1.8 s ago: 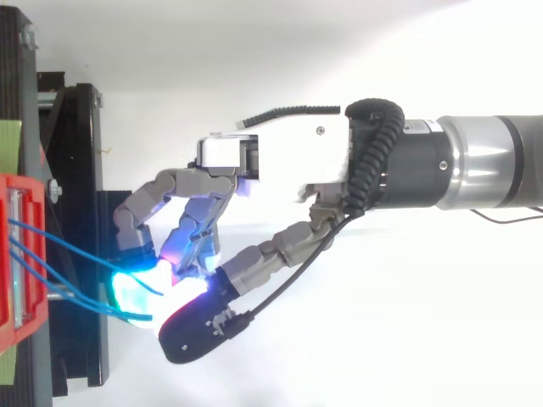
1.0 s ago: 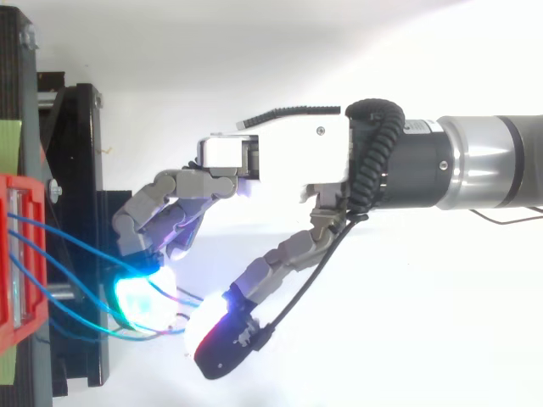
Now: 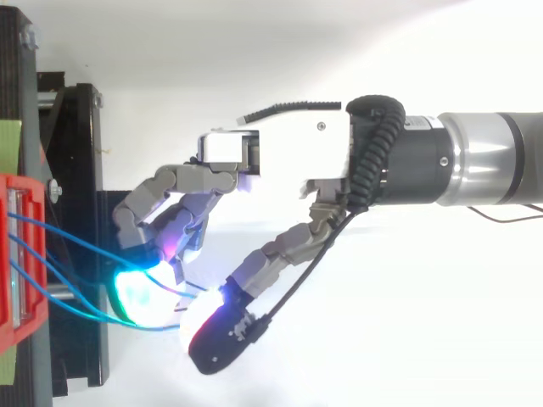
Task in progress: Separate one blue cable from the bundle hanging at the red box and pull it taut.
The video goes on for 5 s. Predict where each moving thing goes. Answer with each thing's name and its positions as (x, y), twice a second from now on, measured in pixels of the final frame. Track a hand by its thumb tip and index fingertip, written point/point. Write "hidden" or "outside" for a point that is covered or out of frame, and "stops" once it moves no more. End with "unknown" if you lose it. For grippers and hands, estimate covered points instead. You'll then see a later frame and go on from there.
blue cable: (131, 265) (131, 262) (131, 254) (134, 240) (134, 239) (132, 238) (133, 244) (134, 253) stops
robot hand: (192, 361)/(153, 326) (169, 345)/(151, 320) (155, 316)/(147, 312) (163, 294)/(152, 293) (158, 284)/(151, 294) (156, 286)/(153, 298) (158, 277)/(153, 299) (163, 297)/(154, 299) (162, 304)/(153, 301) (167, 314)/(152, 302) (160, 298)/(149, 302)

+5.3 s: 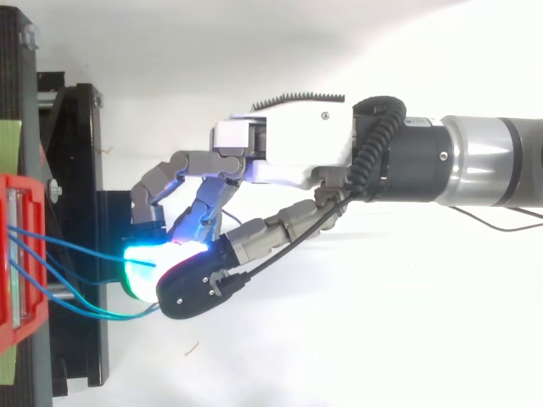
blue cable: (134, 262) (133, 258) (134, 261) (138, 263) (140, 242) (143, 218) (144, 209) (144, 206) (145, 200) (150, 183) (154, 166)
robot hand: (158, 305)/(147, 302) (152, 292)/(149, 301) (153, 293)/(150, 301) (167, 314)/(152, 301) (167, 304)/(159, 299) (168, 288)/(155, 282) (169, 277)/(147, 265) (165, 263)/(141, 256) (162, 248)/(138, 248) (164, 235)/(147, 244) (165, 221)/(155, 241)

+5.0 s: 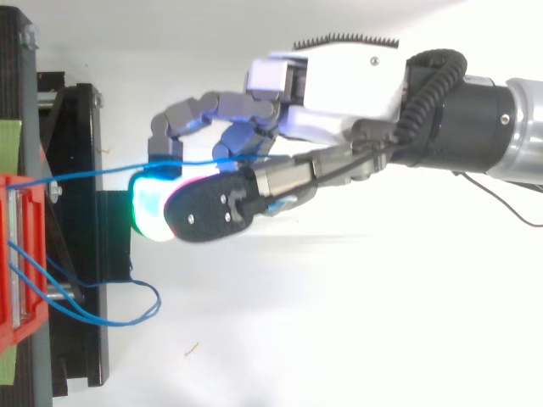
blue cable: (154, 166) (148, 129) (148, 159) (149, 210) (152, 239) (153, 249) (153, 256) (153, 260) (154, 262) (155, 264) (165, 276)
robot hand: (165, 221)/(155, 241) (151, 127)/(140, 173) (147, 148)/(141, 181) (149, 210)/(145, 228) (151, 251)/(149, 261) (152, 267)/(152, 272) (154, 278)/(153, 277) (156, 288)/(156, 282) (159, 296)/(159, 284) (162, 304)/(163, 287) (180, 318)/(181, 297)

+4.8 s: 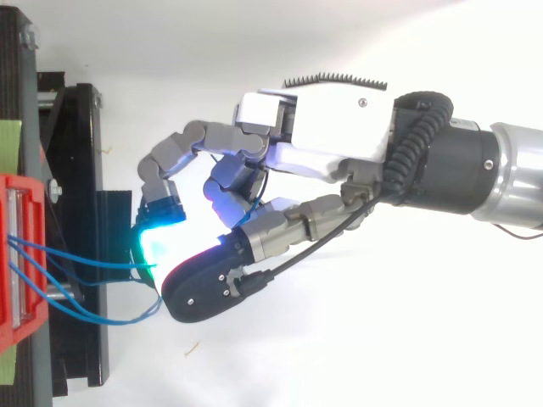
blue cable: (156, 265) (179, 292) (209, 296) (232, 280) (231, 284) (233, 284) stops
blue cable: (112, 322) (105, 341) (96, 358) (91, 366) (95, 364) stops
blue cable: (105, 323) (100, 352) (94, 370) (91, 371) (95, 369) stops
robot hand: (164, 309)/(165, 288) (204, 331)/(205, 309) (261, 329)/(258, 307) (310, 310)/(298, 286) (308, 317)/(294, 288) stops

